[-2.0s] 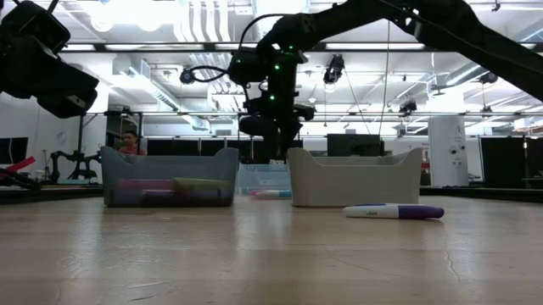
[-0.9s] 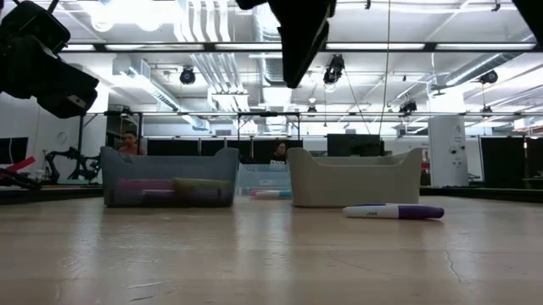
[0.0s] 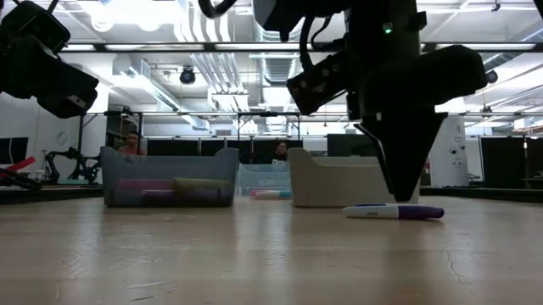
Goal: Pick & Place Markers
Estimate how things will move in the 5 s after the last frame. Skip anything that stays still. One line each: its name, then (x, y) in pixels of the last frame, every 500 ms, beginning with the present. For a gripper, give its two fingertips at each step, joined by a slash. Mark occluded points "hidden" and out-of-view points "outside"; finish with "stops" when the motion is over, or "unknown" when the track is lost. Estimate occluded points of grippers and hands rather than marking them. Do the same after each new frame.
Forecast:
white marker with purple cap: (394, 212) (394, 212) (394, 212) (394, 212) (395, 212) (397, 211) (325, 159) (272, 122) (289, 147) (283, 182) (279, 192)
robot's right gripper: (407, 198)/(400, 192) (388, 178)/(383, 176) (393, 181)/(394, 183) (388, 195)/(390, 197) (403, 213)/(404, 213) (406, 244)/(406, 241) (346, 190)/(346, 190) (265, 119)/(267, 119) (282, 144)/(284, 143) (278, 159)/(287, 159) (281, 122)/(287, 124)

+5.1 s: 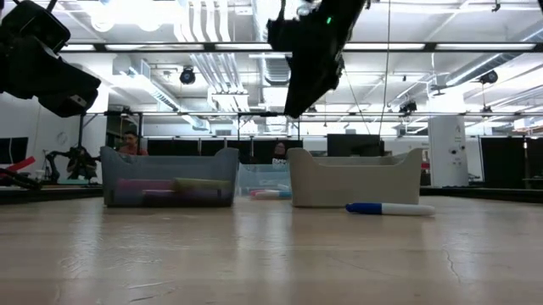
white marker with dark blue cap: (390, 209) (393, 202) (396, 196) (399, 189) (383, 201) (329, 177) (281, 130) (276, 124) (282, 131) (280, 175) (279, 190)
robot's right gripper: (287, 116)/(292, 119) (328, 105)/(330, 110) (401, 184)/(400, 180) (410, 220)/(409, 214) (408, 222)/(408, 219) (347, 189)/(347, 189) (254, 102)/(256, 103) (279, 130)/(281, 130) (284, 135)/(286, 135) (275, 130)/(287, 134) (247, 106)/(260, 114)

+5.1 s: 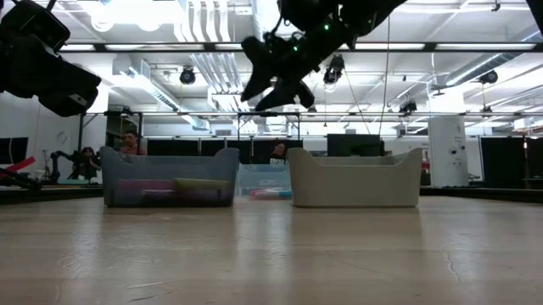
white marker with light blue cap: hidden hidden hidden hidden hidden hidden hidden hidden hidden (42, 92) (56, 75)
robot's left gripper: (89, 84)/(89, 84) (91, 83)/(91, 83) (71, 50)/(71, 50) (50, 27)/(47, 24) (29, 17)/outside outside outside outside outside outside (78, 23)/(73, 17)
robot's right gripper: (241, 101)/(255, 109) (209, 59)/(223, 75) (196, 27)/(211, 49) (204, 45)/(219, 66) (199, 63)/(216, 80) (197, 59)/(214, 77) (197, 58)/(213, 76) (196, 56)/(213, 75) (192, 47)/(209, 67) (185, 28)/(202, 51) outside

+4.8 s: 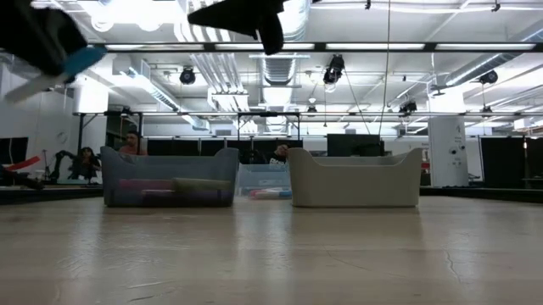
white marker with light blue cap: (56, 75) hidden hidden hidden hidden hidden hidden (251, 103) (258, 133) (265, 163) (271, 193)
robot's left gripper: (60, 71)/(55, 67) outside outside outside outside outside outside (133, 5)/outside outside outside outside
robot's right gripper: outside/(189, 20) outside outside outside outside outside outside (240, 91)/(243, 92) (268, 131)/(270, 131) (275, 151)/(282, 151) (264, 138)/(273, 140)

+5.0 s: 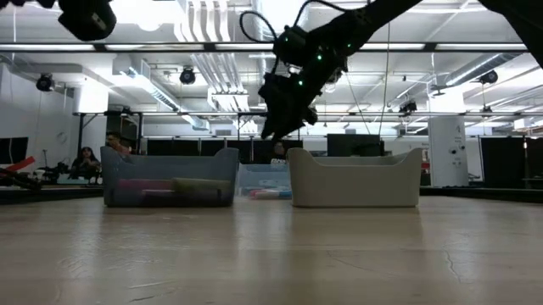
robot's left gripper: outside outside (79, 9)/outside (79, 41)/(55, 24) (86, 53)/(65, 39) (83, 55)/(61, 42) (63, 46)/(35, 28) stops
robot's right gripper: (264, 138)/(273, 140) (256, 73)/(259, 81) (321, 56)/(317, 69) (366, 70)/(358, 80) (402, 72)/(392, 83) (420, 80)/(407, 88) (430, 69)/(416, 78) (435, 67)/(420, 77) stops

